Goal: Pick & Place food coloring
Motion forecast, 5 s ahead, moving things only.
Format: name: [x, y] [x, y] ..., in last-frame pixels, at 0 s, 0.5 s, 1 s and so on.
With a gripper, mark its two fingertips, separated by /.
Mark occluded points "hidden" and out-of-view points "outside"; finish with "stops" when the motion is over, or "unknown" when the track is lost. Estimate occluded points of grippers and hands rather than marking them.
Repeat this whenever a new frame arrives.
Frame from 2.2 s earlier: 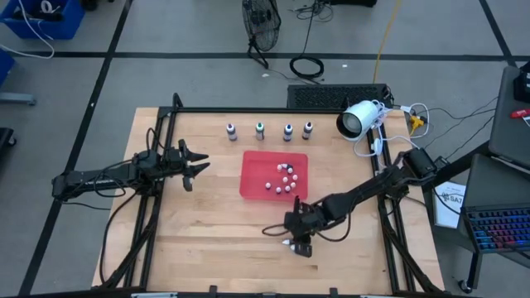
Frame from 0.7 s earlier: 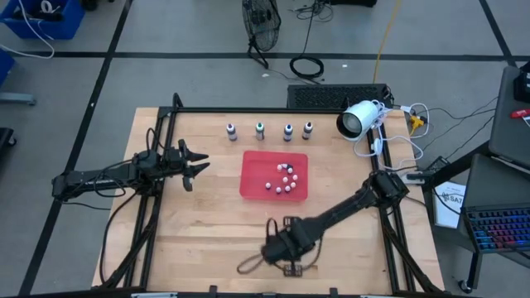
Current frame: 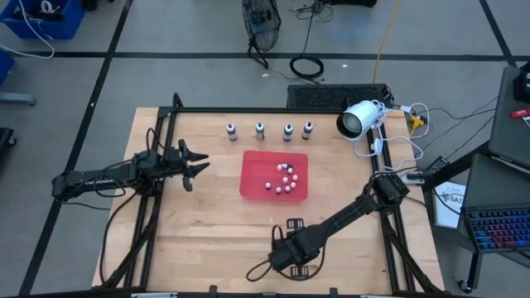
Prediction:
robot's right gripper: [295, 253]/[294, 244] [294, 252]/[293, 245] [295, 252]/[294, 247] [291, 225]/[291, 222] [296, 166]/[297, 163] [299, 168]/[299, 166] [299, 168]/[300, 165] [297, 170]/[298, 168] [294, 170]/[296, 164] [286, 199]/[286, 193] [291, 248]/[289, 237]

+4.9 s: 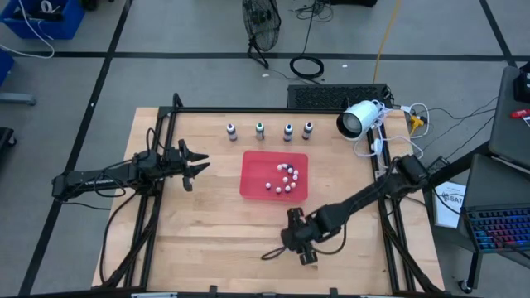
small red food coloring bottle: hidden hidden hidden [279, 220] [276, 200] [273, 182] stops
robot's left gripper: [210, 156]/[211, 163] [210, 156]/[211, 163] [210, 156]/[211, 163] [210, 156]/[211, 163] [210, 158]/[210, 165] [230, 155]/[233, 168] [264, 174]/[264, 190] [274, 177]/[273, 191] [273, 176]/[273, 187] stops
robot's right gripper: [291, 246]/[288, 235] [292, 248]/[290, 239] [288, 239]/[288, 237] [279, 219]/[279, 217] [272, 198]/[272, 197] [272, 181]/[273, 179] stops

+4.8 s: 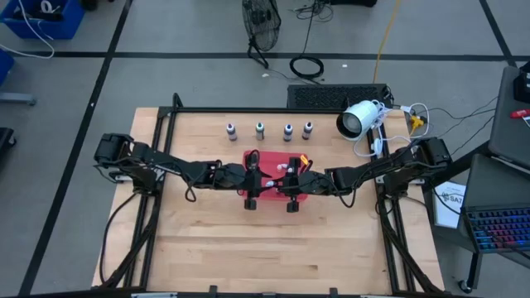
small red food coloring bottle: [272, 184] [272, 184] [245, 176] [250, 180] [252, 183] [254, 186] stops
robot's left gripper: [273, 176]/[273, 186] [273, 180]/[273, 183] [246, 173]/[247, 176] [250, 176]/[251, 179] [255, 183]/[255, 186] [256, 183]/[256, 191] [247, 157]/[249, 173] [217, 112]/[226, 124] [221, 120]/[230, 130] [226, 123]/[235, 133] [226, 126]/[234, 135]
robot's right gripper: [272, 182]/[272, 180] [271, 183]/[272, 181] [281, 180]/[283, 172] [287, 174]/[288, 166] [289, 174]/[291, 166] [289, 174]/[291, 166] [293, 175]/[294, 167] [301, 171]/[303, 162] stops

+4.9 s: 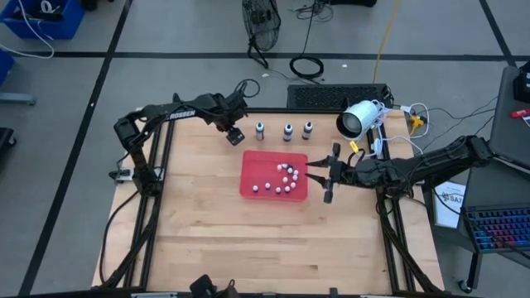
large purple food coloring bottle: hidden hidden [237, 139] [243, 161] [248, 178] stops
robot's left gripper: [226, 125]/[234, 135] [228, 127]/[232, 132] [231, 132]/[234, 138] [243, 163]/[245, 170] [245, 175]/[247, 182] [243, 170]/[246, 184] [238, 133]/[247, 154] [245, 100]/[256, 117] [252, 107]/[260, 124] [253, 108]/[262, 125] [253, 116]/[261, 132]
robot's right gripper: [304, 171]/[306, 163] [304, 170]/[306, 162] [304, 170]/[306, 162] [304, 170]/[306, 162] [304, 170]/[306, 162] [304, 170]/[306, 162] [308, 170]/[309, 162] [325, 169]/[326, 160] [341, 160]/[343, 153] stops

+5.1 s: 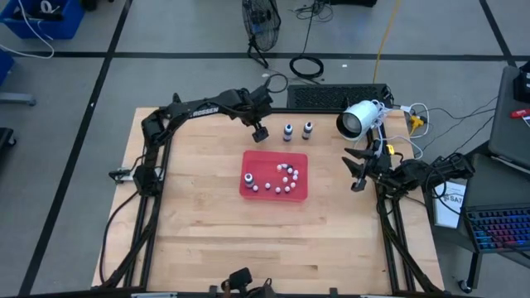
robot's left gripper: [253, 116]/[262, 132] [254, 118]/[262, 133] [257, 124]/[262, 135] [258, 127]/[260, 133] [258, 133]/[260, 141] [264, 161]/[264, 169] [270, 167]/[271, 174] [275, 171]/[275, 179] [274, 162]/[275, 176] [273, 146]/[275, 160] [271, 99]/[278, 113]

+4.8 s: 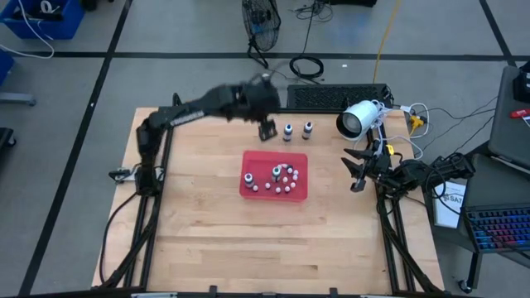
large blue food coloring bottle: [288, 132] [288, 132] [288, 132] [288, 132] hidden [269, 133] [264, 145] [255, 157] [251, 160] stops
robot's left gripper: [265, 108]/[272, 122] [279, 116]/[282, 128] [284, 119]/[287, 131] [287, 124]/[290, 135] [287, 127]/[289, 135] [280, 122]/[281, 129] [260, 138]/[261, 145] [254, 152]/[256, 158] [250, 154]/[252, 161] [253, 151]/[256, 165] [255, 137]/[257, 155]

